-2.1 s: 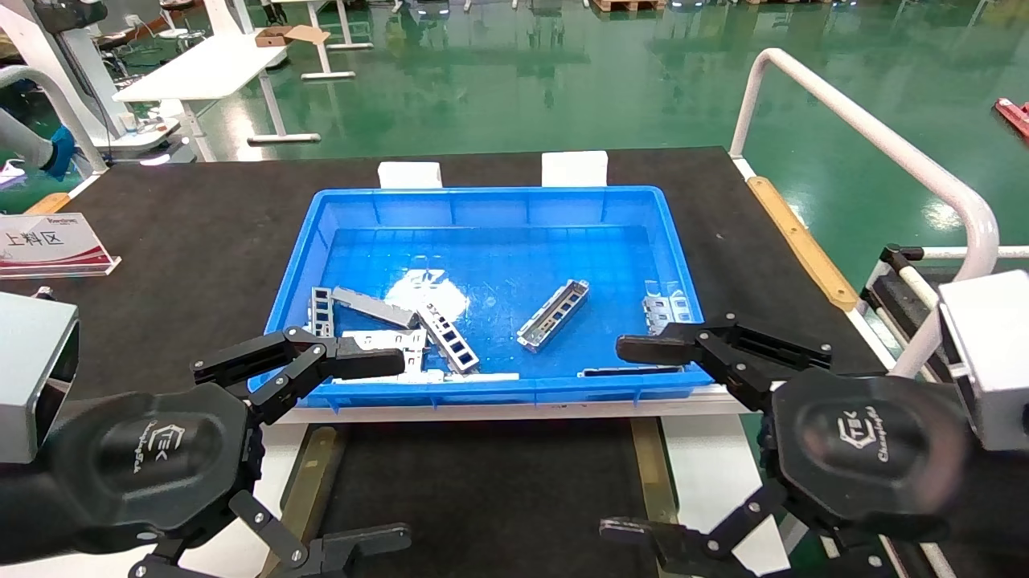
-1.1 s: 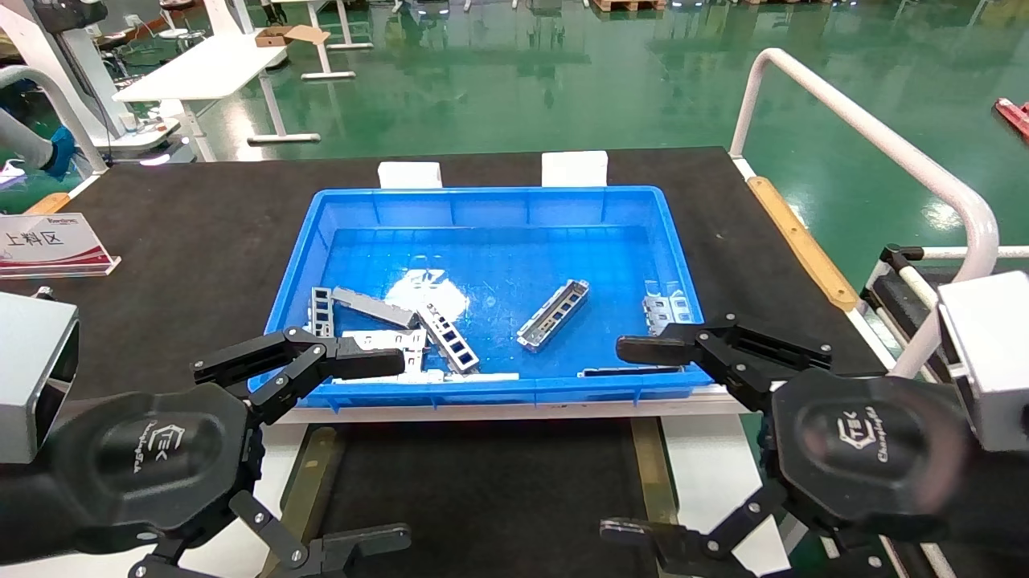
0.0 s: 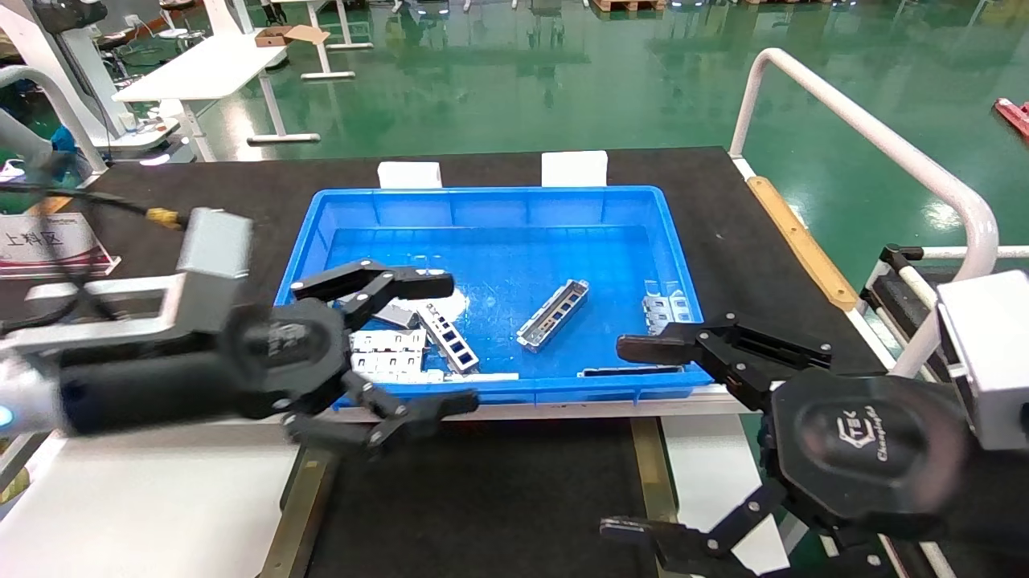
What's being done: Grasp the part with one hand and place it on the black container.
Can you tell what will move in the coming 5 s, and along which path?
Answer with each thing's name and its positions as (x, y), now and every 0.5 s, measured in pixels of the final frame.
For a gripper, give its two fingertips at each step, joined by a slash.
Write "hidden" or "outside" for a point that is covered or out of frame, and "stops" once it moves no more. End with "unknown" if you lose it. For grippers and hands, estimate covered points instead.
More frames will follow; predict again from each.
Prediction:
slotted grey metal part: (553, 315) (553, 315) (553, 315) (553, 315) (553, 315) (553, 315) (553, 315) (554, 314) (557, 312) (562, 298) (569, 257)
robot's left gripper: (459, 379)/(442, 291) (493, 303)/(463, 246) (500, 283)/(465, 238) (536, 298)/(503, 252) (544, 329)/(512, 282) (534, 333)/(499, 289) (533, 338)/(498, 296) (529, 338)/(499, 303) (523, 334)/(505, 314) (522, 321)/(512, 310) (531, 270)/(521, 259)
robot's right gripper: (662, 507)/(664, 372) (662, 507)/(664, 372) (662, 507)/(664, 372) (662, 507)/(664, 372) (662, 507)/(664, 372) (662, 507)/(664, 372) (661, 507)/(664, 373) (652, 492)/(655, 381) (639, 462)/(642, 402) (635, 438)/(636, 422) (635, 433)/(636, 427)

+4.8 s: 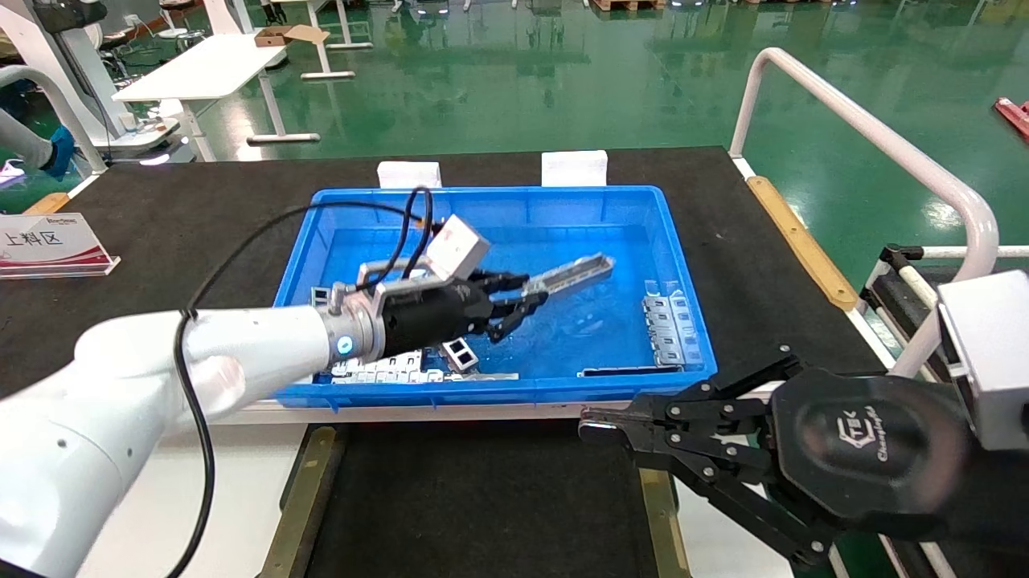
slotted grey metal part: (569, 278) (568, 225) (617, 289) (639, 398) (595, 485) (581, 502) (568, 519) (569, 519) (563, 544) (486, 511) (474, 470)
robot's left gripper: (529, 294)/(519, 283) (534, 253)/(524, 241) (563, 300)/(555, 285) (574, 415)/(568, 397) (536, 510)/(529, 494) (510, 555)/(503, 541) (511, 552)/(503, 538) (512, 551)/(505, 537) (504, 573)/(496, 560) (454, 545)/(445, 536) (447, 503)/(436, 499)

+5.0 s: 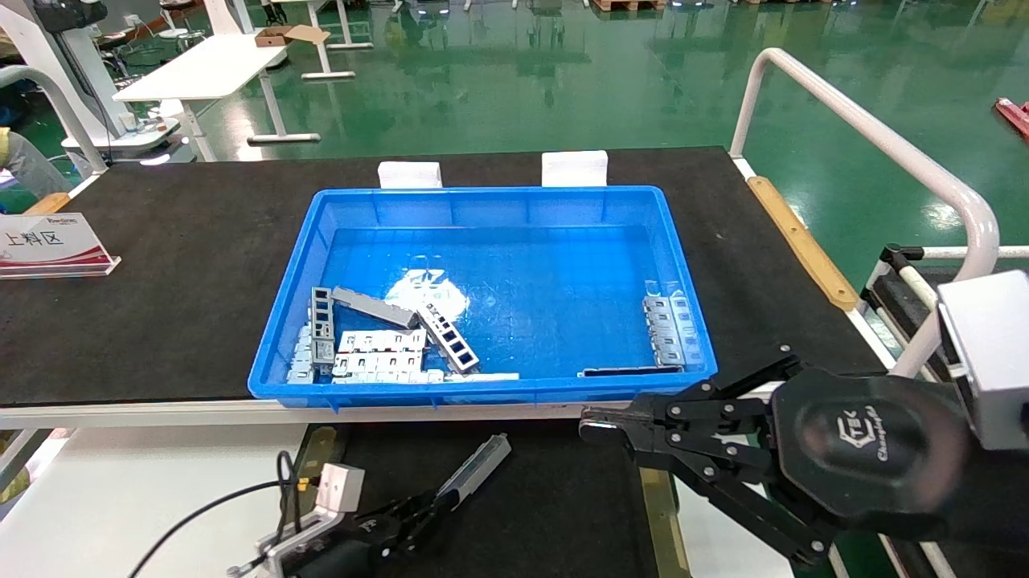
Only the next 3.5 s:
slotted grey metal part: (474, 470) (494, 451) (499, 458) (495, 467) (492, 469) (497, 476) stops
robot's left gripper: (447, 503)/(436, 499) (472, 484)/(460, 483) (483, 489)/(472, 490) (477, 501)/(465, 503) (475, 504)/(463, 506) (478, 504)/(461, 507) (481, 538)/(447, 530) outside/(430, 565)
robot's right gripper: (635, 433)/(636, 426) (635, 433)/(636, 426) (635, 433)/(636, 426) (635, 433)/(636, 426) (636, 433)/(636, 426) (636, 444)/(638, 416) (644, 474)/(647, 393) (657, 498)/(660, 377)

